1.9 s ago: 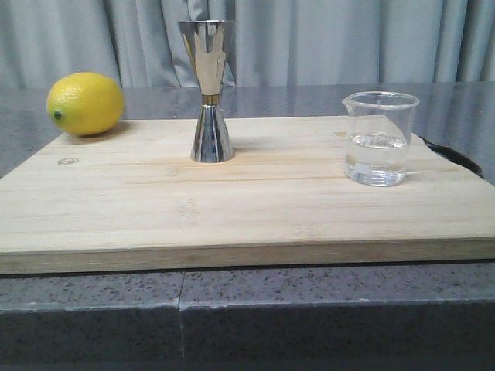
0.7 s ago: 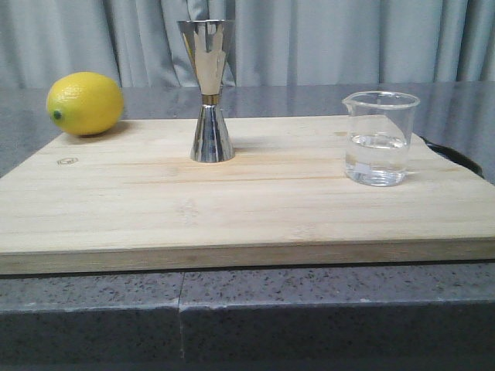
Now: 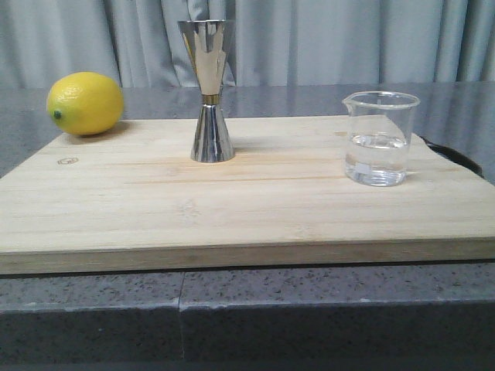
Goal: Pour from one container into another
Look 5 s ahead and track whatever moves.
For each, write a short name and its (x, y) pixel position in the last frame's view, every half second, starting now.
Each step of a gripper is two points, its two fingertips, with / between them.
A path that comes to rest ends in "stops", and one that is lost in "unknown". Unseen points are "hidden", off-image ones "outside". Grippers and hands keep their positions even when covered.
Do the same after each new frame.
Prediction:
steel double-cone jigger: (209, 91) (209, 91) (209, 91) (209, 91) (209, 91) (209, 91) (209, 91) (209, 91) (209, 91) (209, 91) (213, 79)
robot's left gripper: outside outside outside outside outside outside outside (103, 45)/(112, 41) (190, 90)/(204, 89) (238, 83)/(253, 83) (242, 82)/(249, 82)

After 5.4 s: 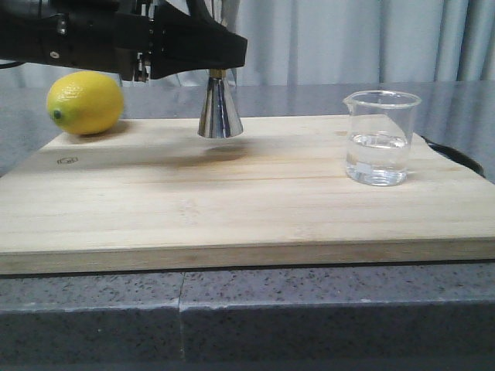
small clear glass beaker: (379, 138) (379, 138) (379, 138) (379, 138) (379, 138) (379, 138) (377, 138) (372, 137) (358, 55) hidden hidden
robot's right gripper: outside outside outside (405, 78)/(468, 58) (349, 139)/(417, 120) (325, 144)/(386, 126) (325, 147)/(377, 132) (332, 141)/(370, 130) (318, 45)/(357, 38) outside outside

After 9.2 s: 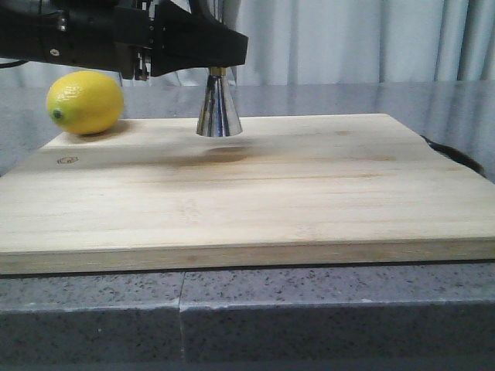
small clear glass beaker: hidden hidden hidden hidden hidden hidden hidden (380, 26) (363, 70) (361, 100) (362, 105)
robot's right gripper: outside outside outside outside outside outside outside (370, 39)/(401, 36) (348, 72)/(384, 68) (339, 98)/(374, 95) (332, 104)/(379, 100)

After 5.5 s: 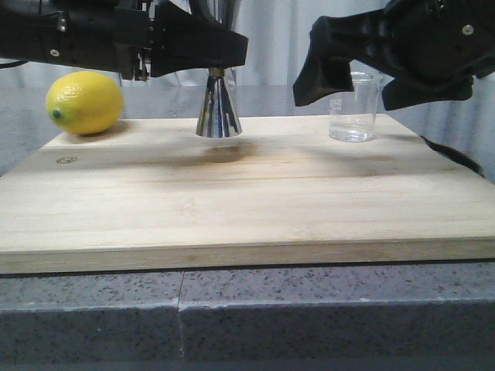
steel double-cone jigger: (217, 66) (217, 66) (217, 66) (217, 66) (216, 69) (214, 76) (210, 86) (207, 94) stops
robot's left gripper: (250, 54)/(256, 52) (250, 54)/(256, 52) (250, 54)/(256, 52) (250, 54)/(256, 52) (250, 54)/(256, 52) (249, 66)/(255, 66) (248, 72)/(254, 74) (246, 87)/(252, 89) (229, 95)/(245, 101) (105, 18)/(122, 22) outside
robot's right gripper: (311, 102)/(374, 99) (375, 144)/(434, 131) outside outside outside outside outside outside outside outside outside

